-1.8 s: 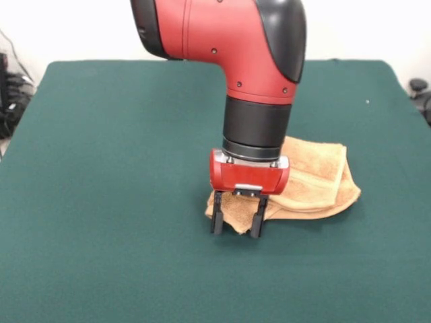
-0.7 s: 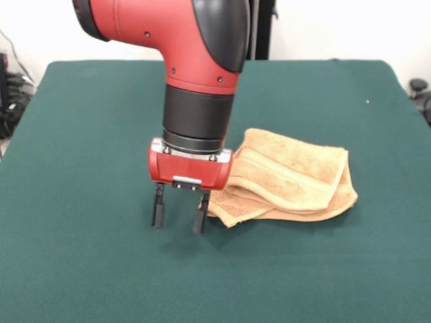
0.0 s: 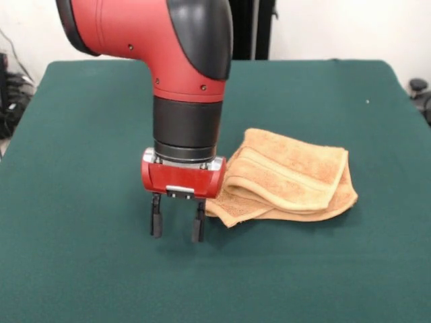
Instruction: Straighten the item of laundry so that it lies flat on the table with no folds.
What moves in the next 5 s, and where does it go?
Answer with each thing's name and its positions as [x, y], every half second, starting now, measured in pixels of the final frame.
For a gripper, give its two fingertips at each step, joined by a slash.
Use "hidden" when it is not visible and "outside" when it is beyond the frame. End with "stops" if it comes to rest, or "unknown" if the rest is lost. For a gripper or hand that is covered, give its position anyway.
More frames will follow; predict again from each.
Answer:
gripper: [193, 239]/[163, 234] [198, 248]/[169, 244] [219, 243]/[191, 240] [273, 229]/[243, 228] [277, 228]/[247, 226] [279, 227]/[249, 226] [282, 218]/[253, 217] [280, 217]/[251, 215] [270, 216]/[241, 213] [265, 213]/[236, 210] [258, 212]/[229, 209]

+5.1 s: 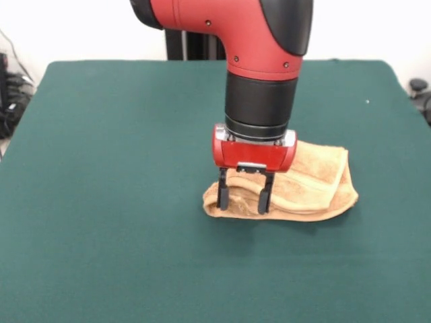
gripper: [265, 213]/[235, 210] [258, 212]/[229, 209] [250, 210]/[238, 209] [244, 210]/[244, 210] [244, 211]/[244, 211] [216, 171]/[216, 171] [177, 73]/[177, 73] [176, 55]/[176, 55] [166, 89]/[166, 89] [181, 148]/[181, 148] [216, 191]/[216, 191]

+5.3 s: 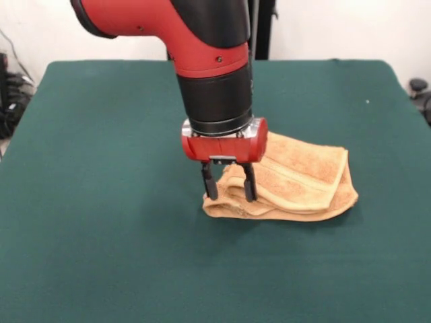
gripper: [247, 200]/[219, 198] [272, 207]/[243, 206] [289, 207]/[259, 205] [274, 206]/[244, 203] [259, 207]/[228, 204] [247, 208]/[216, 204] [241, 210]/[209, 205] [227, 215]/[196, 211] [224, 223]/[195, 219] [241, 227]/[213, 224] [260, 230]/[231, 228]

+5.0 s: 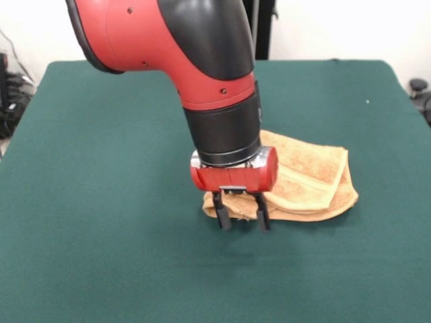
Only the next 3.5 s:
gripper: [255, 229]/[227, 226] [273, 231]/[245, 229] [285, 225]/[257, 224] [283, 215]/[253, 214] [284, 209]/[253, 208] [275, 212]/[243, 211] stops

